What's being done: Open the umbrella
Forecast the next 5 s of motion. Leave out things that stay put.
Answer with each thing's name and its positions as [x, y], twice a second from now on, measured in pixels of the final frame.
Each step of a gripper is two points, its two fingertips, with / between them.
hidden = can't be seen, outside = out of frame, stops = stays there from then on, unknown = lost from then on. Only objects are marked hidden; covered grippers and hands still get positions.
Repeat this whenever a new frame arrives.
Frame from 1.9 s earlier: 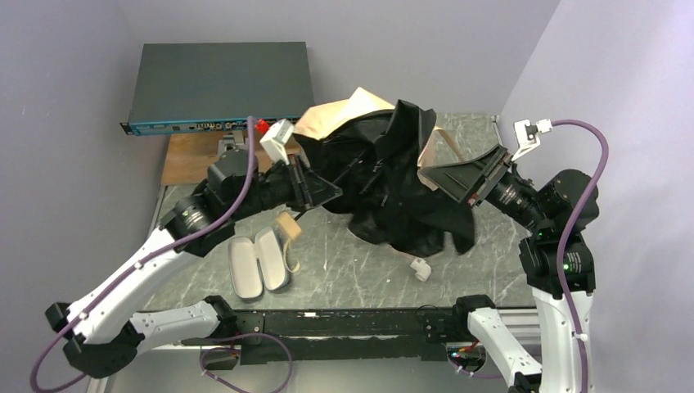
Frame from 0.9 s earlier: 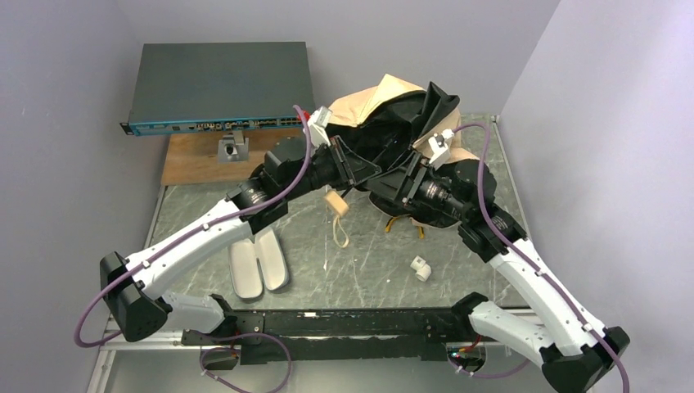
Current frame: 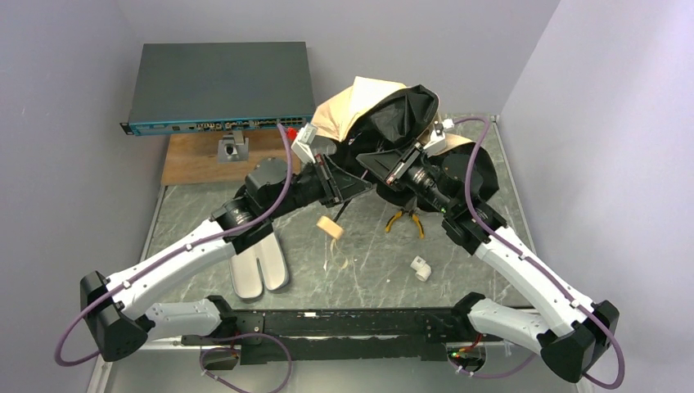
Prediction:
beige and black umbrella: [397, 143] [393, 148] [389, 150] [384, 158] [386, 163] [379, 152] [377, 149] [378, 146] [379, 144] [381, 144] [386, 144]
robot's left gripper: [370, 185]/[371, 184] [364, 206]/[370, 207] [368, 224]/[372, 225] [366, 228]/[368, 228] [378, 223]/[379, 222] [380, 215]/[382, 214] stops
robot's right gripper: [359, 158]/[361, 159] [355, 165]/[359, 167] [352, 171]/[355, 173] [350, 170]/[366, 174] [371, 174]/[378, 176] [376, 181]/[380, 184] [388, 178]/[392, 181] [376, 176]/[380, 179] [378, 175]/[383, 177] [378, 171]/[382, 174] [372, 168]/[377, 170]

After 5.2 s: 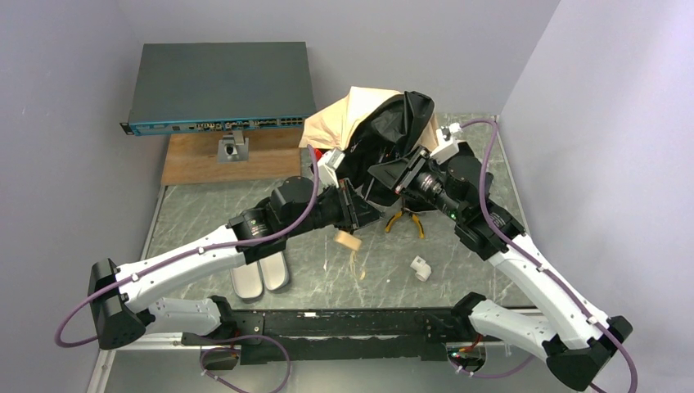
beige and black umbrella: [387, 144] [380, 139] [370, 131] [372, 117] [459, 71] [516, 60] [500, 56] [472, 60] [464, 49] [464, 38] [454, 55]
robot's left gripper: [383, 213]/[384, 213] [382, 208]/[383, 208] [389, 207]/[391, 207] [402, 200]/[404, 200] [437, 235]/[439, 236] [444, 234]/[446, 236] [433, 236]/[435, 237] [433, 244]/[435, 245] [439, 243]/[440, 243] [451, 248]/[452, 249] [442, 254]/[444, 254]
robot's right gripper: [370, 168]/[374, 170] [366, 161]/[368, 162] [371, 152]/[375, 155] [383, 142]/[385, 144] [454, 92]/[457, 96] [480, 74]/[484, 78] [458, 63]/[463, 67] [458, 47]/[463, 51] [455, 24]/[460, 27] [463, 11]/[468, 14] [445, 25]/[448, 27]

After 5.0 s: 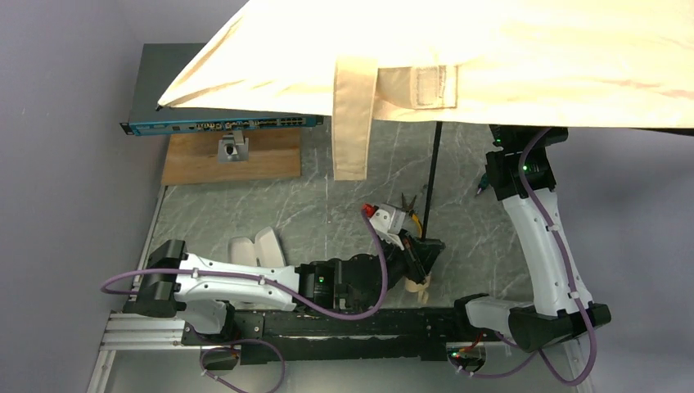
beige and black umbrella: [453, 56] [451, 132] [453, 184] [458, 204] [463, 207] [470, 199] [469, 179] [472, 180] [473, 173] [469, 175] [465, 179]
robot's left gripper: [441, 254]/[442, 255] [416, 250]/[417, 251] [404, 246]/[406, 247] [394, 236]/[405, 244] [373, 236]/[399, 257] [380, 227]/[401, 253] [415, 210]/[432, 232] [433, 218]/[433, 219] [429, 210]/[430, 211] [425, 211]/[426, 211] [413, 193]/[436, 218]
robot's right gripper: [443, 26]/[447, 27] [437, 52]/[440, 52] [456, 80]/[458, 78] [469, 100]/[471, 98] [499, 108]/[501, 105] [486, 93]/[488, 92] [477, 92]/[478, 92] [481, 101]/[481, 101] [456, 120]/[457, 123] [449, 129]/[450, 130] [441, 142]/[442, 143]

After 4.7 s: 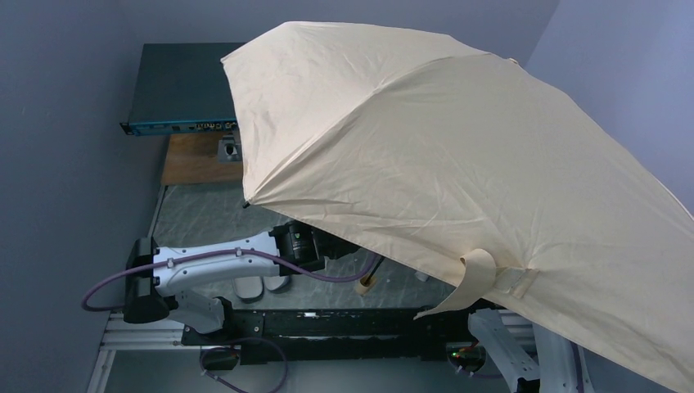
beige and black umbrella: [468, 176] [462, 181] [460, 190] [461, 203] [451, 202] [444, 202] [442, 205] [442, 201] [442, 182] [449, 158] [446, 144]
robot's left gripper: [424, 210]/[426, 212] [423, 179]/[444, 203] [436, 183]/[450, 200] [442, 189]/[443, 191] [430, 186]/[431, 187] [426, 184]/[427, 185] [428, 183]/[430, 184] [410, 180]/[434, 207] [311, 192]/[341, 217] [226, 225]/[259, 235] [217, 231]/[251, 240]
robot's right gripper: [448, 130]/[449, 131] [438, 150]/[439, 150] [435, 157]/[435, 157] [437, 156]/[438, 156] [435, 162]/[439, 162] [432, 150]/[435, 151] [428, 143]/[430, 143] [424, 147]/[424, 147] [432, 140]/[433, 139] [442, 114]/[443, 114] [438, 97]/[439, 98]

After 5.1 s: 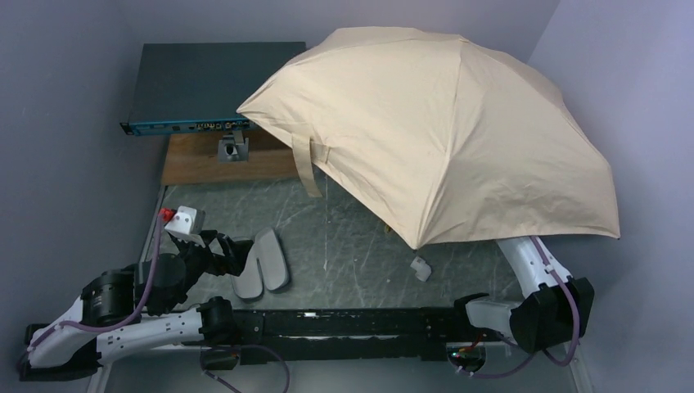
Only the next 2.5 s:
robot's left gripper: [218, 231]/[251, 240] [216, 231]/[249, 240] [216, 231]/[249, 240] [214, 231]/[248, 238] [197, 210]/[238, 212] [206, 197]/[248, 204]
robot's right gripper: [439, 96]/[440, 96] [440, 113]/[442, 114] [446, 118]/[448, 118] stops

